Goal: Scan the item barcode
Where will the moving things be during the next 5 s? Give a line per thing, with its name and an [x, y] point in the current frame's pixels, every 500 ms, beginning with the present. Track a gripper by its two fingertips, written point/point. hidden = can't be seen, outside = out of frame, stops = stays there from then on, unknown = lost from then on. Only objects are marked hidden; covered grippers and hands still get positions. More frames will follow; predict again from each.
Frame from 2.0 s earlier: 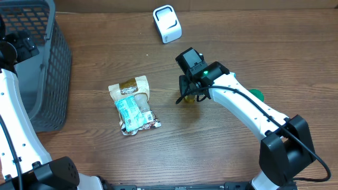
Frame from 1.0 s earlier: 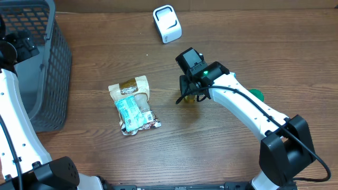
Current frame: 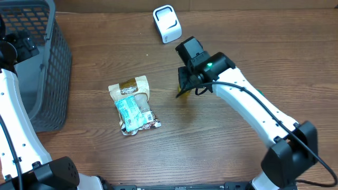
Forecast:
yellow liquid bottle: [189, 84] [181, 92] [185, 92] [192, 85] [180, 35] hidden [151, 7] [164, 6] [171, 7] [168, 9] [168, 11]
robot's right gripper: [185, 80]/[192, 79] [184, 86]/[189, 86] [184, 85]/[187, 85] [192, 79]/[198, 77] [177, 32]/[185, 28] [158, 11]/[164, 4] [148, 16]/[152, 9] [162, 14]/[165, 9] [164, 14]/[167, 8] [163, 16]/[166, 11] [163, 16]/[166, 11]

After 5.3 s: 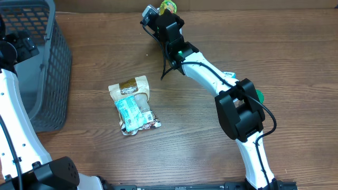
yellow liquid bottle: [168, 12] [171, 14] [191, 50] [216, 83] [228, 94] [230, 89] [231, 90] [230, 89] [229, 86] [230, 87] [231, 89]
small teal tissue pack: [228, 82] [228, 82] [228, 82] [228, 82] [228, 82] [228, 81] [228, 80] [228, 76] [228, 70] stops
robot's right gripper: [164, 18]/[168, 13] [167, 17]/[171, 12] [192, 36]/[199, 33] [216, 82]/[223, 81] [228, 85]/[235, 86] [230, 79]/[236, 80] [230, 84]/[238, 84] [228, 78]/[235, 78] [228, 76]/[235, 77] [226, 81]/[241, 83] [224, 71]/[246, 74]

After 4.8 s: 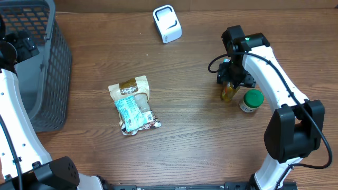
robot's right gripper: [224, 83]/[244, 85] [211, 59]/[234, 62] [185, 68]/[208, 69] [171, 80]/[192, 78] [140, 99]/[154, 94] [133, 112]/[145, 105] [134, 111]/[147, 102] [134, 110]/[146, 102] [135, 105]/[147, 99] [134, 106]/[144, 101] [133, 111]/[141, 108]

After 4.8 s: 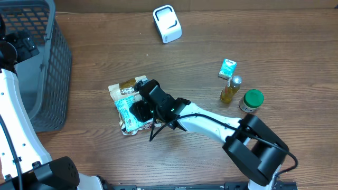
flat teal packet: [130, 113] [134, 108] [138, 103] [156, 103] [161, 107] [159, 109] [165, 103] stops
beige and brown snack bag: [134, 106] [135, 105] [136, 105] [136, 105] [133, 106] [127, 109] stops
robot's right gripper: [132, 110]/[141, 105] [135, 111]/[137, 110] [145, 99]/[145, 99] [175, 97]/[175, 97] [164, 107]/[164, 107] [162, 107]/[162, 107] [165, 101]/[173, 100] [166, 103]/[172, 102] [165, 107]/[169, 106] [164, 109]/[168, 108] [165, 111]/[169, 110]

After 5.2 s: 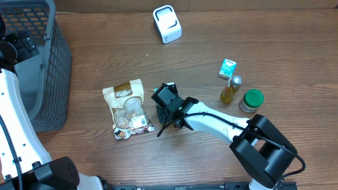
robot's right gripper: [164, 112]/[169, 111] [161, 112]/[168, 111] [162, 104]/[168, 103] [161, 107]/[169, 105] [165, 109]/[174, 107] [165, 112]/[174, 110] [165, 112]/[173, 110] [165, 112]/[172, 111] [170, 100]/[180, 99] [180, 104]/[187, 104] [166, 117]/[173, 118]

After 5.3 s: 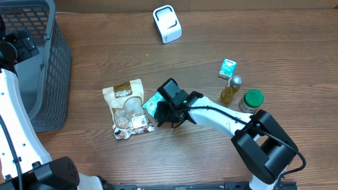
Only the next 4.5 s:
flat teal packet: [160, 102] [160, 102] [160, 102] [160, 101] [160, 101] [163, 101] [168, 100] stops
robot's left gripper: outside/[25, 46] outside/[25, 46] outside/[25, 46] outside/[25, 46] outside/[25, 46] outside/[25, 46] outside/[25, 46] outside/[25, 46] [5, 60]/[36, 44] [57, 48]/[79, 35]
robot's right gripper: [157, 117]/[164, 117] [161, 97]/[173, 97] [165, 93]/[179, 93] [167, 98]/[179, 98] [168, 98]/[176, 98] [174, 98]/[179, 98] [177, 98]/[182, 98] stops

